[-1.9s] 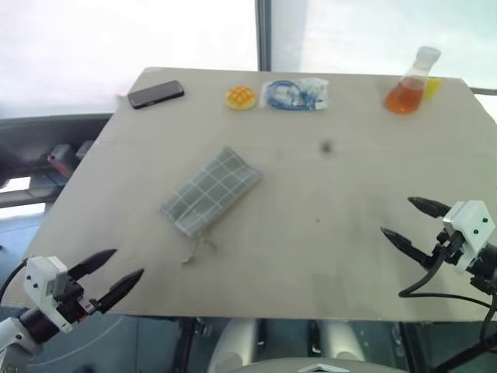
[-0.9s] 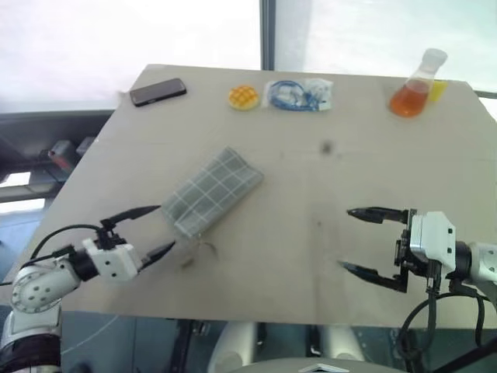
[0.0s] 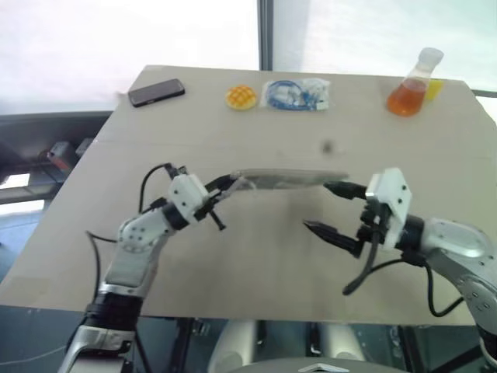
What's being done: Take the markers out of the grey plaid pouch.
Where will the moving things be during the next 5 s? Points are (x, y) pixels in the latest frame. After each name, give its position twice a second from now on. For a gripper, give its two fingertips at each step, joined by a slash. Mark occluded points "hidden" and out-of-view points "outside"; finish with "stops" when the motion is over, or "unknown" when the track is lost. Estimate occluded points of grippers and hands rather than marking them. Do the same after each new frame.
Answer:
grey plaid pouch: (289, 179) (304, 178) (302, 178) (299, 178) (292, 174) (294, 172) (295, 174) (295, 178) (301, 181) (309, 184) (310, 184)
left gripper: (238, 176)/(236, 180) (257, 176)/(257, 183) (261, 176)/(260, 184) (265, 176)/(262, 185) (271, 180)/(268, 189) (262, 183)/(261, 189) (264, 185)/(264, 191) (269, 192)/(267, 199) (268, 191)/(268, 199) (266, 188)/(268, 196) (266, 188)/(269, 194)
right gripper: (323, 184)/(303, 222) (292, 187)/(271, 215) (288, 191)/(274, 210) (283, 194)/(276, 204) (295, 194)/(293, 197) (345, 176)/(345, 179) (306, 191)/(298, 201) (297, 189)/(294, 195) (323, 185)/(323, 189) (355, 182)/(355, 186) (350, 176)/(350, 180)

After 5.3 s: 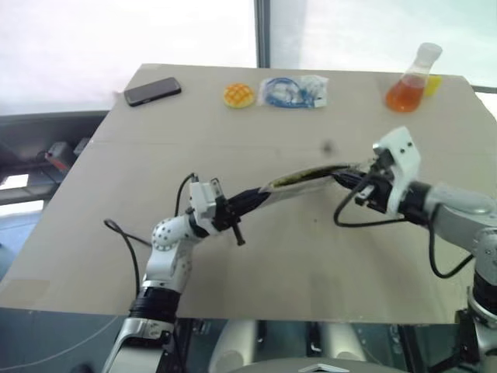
grey plaid pouch: (308, 183) (298, 191) (279, 190) (265, 188) (274, 177) (279, 178) (260, 184) (273, 179) (293, 185) (301, 198) (297, 193)
green highlighter marker: hidden (297, 191) hidden hidden (280, 174) (278, 178) hidden hidden (289, 174) hidden hidden
left gripper: (266, 188)/(270, 194) (258, 188)/(262, 194) (254, 194)/(258, 200) (251, 199)/(256, 206) (246, 186)/(251, 192) (247, 186)/(252, 193) (244, 195)/(249, 201) (249, 191)/(253, 197) (262, 191)/(265, 198) (270, 200)/(273, 207) (267, 198)/(267, 209)
right gripper: (332, 173)/(332, 176) (296, 189)/(295, 196) (273, 193)/(272, 199) (253, 190)/(254, 197) (272, 175)/(273, 183) (268, 175)/(272, 186) (246, 188)/(249, 197) (279, 177)/(280, 183) (304, 179)/(305, 185) (295, 198)/(297, 207) (286, 200)/(288, 209)

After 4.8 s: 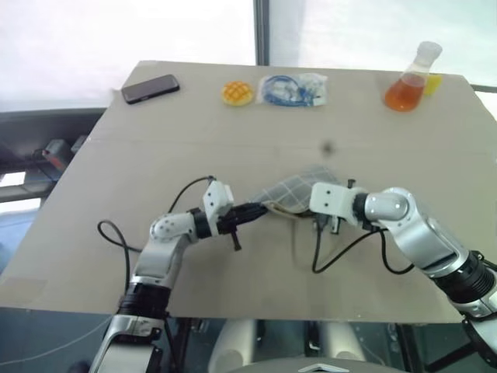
grey plaid pouch: (298, 194) (296, 192) (298, 197) (301, 202) (293, 204) (290, 201) (291, 198) (290, 195) (289, 195) (289, 195) (285, 194)
green highlighter marker: hidden hidden hidden (309, 205) hidden hidden (308, 192) hidden hidden hidden hidden
left gripper: (265, 204)/(268, 210) (271, 188)/(265, 209) (271, 195)/(268, 210) (270, 202)/(272, 212) (269, 209)/(272, 215) (269, 212)/(272, 219) (266, 203)/(269, 207) (263, 198)/(266, 202) (261, 199)/(262, 203) (259, 199)/(258, 203) (258, 200)/(259, 205)
right gripper: (288, 200)/(290, 210) (283, 198)/(285, 208) (288, 197)/(290, 207) (293, 196)/(294, 206) (286, 200)/(287, 210) (280, 202)/(283, 213) (293, 184)/(288, 204) (309, 163)/(302, 179) (325, 161)/(321, 170) (341, 159)/(340, 162) (299, 182)/(299, 188)

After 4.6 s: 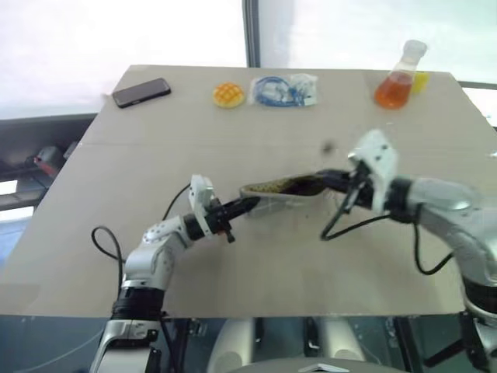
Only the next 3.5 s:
grey plaid pouch: (289, 194) (284, 194) (280, 194) (266, 190) (273, 181) (275, 173) (245, 162) (214, 157)
black marker with red cap: hidden hidden hidden hidden (283, 180) (325, 154) (402, 195) (397, 200)
left gripper: (260, 197)/(259, 201) (258, 201)/(259, 206) (256, 205)/(259, 211) (252, 207)/(256, 215) (248, 197)/(252, 202) (244, 190)/(248, 195) (219, 184)/(222, 189) (183, 167)/(182, 181)
right gripper: (315, 173)/(315, 177) (295, 184)/(295, 191) (274, 195)/(276, 204) (250, 197)/(253, 208) (280, 181)/(279, 186) (324, 159)/(321, 167) (404, 195)/(400, 201) (388, 189)/(367, 205)

